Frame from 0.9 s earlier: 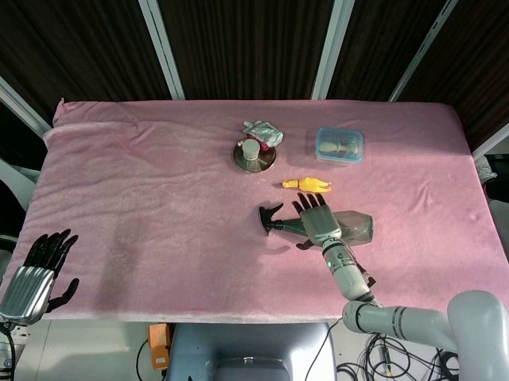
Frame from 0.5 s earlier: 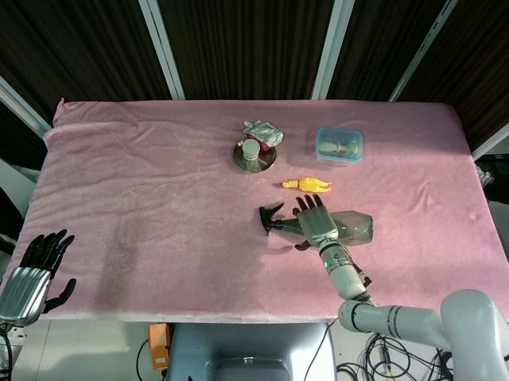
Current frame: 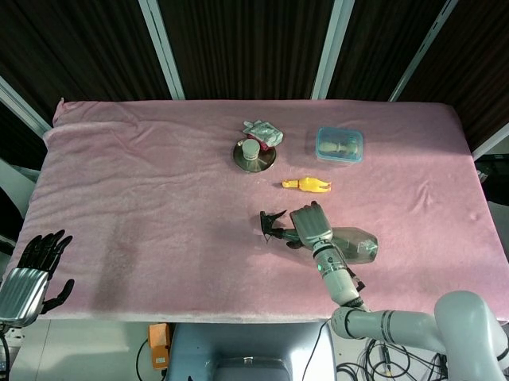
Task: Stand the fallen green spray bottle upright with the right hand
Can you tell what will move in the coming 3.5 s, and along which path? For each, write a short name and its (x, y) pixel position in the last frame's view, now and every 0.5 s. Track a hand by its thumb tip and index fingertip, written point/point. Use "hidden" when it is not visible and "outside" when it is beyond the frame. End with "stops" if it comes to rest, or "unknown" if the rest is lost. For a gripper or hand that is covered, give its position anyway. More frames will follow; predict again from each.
green spray bottle: (328, 240) (313, 231) (307, 217) (305, 225) (310, 232) (317, 224) (323, 222) (328, 228)
right robot hand: (288, 244)/(293, 220) (275, 230)/(288, 212) (285, 211)/(298, 196) (286, 221)/(298, 204) (290, 231)/(302, 216) (303, 235)/(318, 203) (315, 242)/(331, 200) (331, 255)/(345, 206)

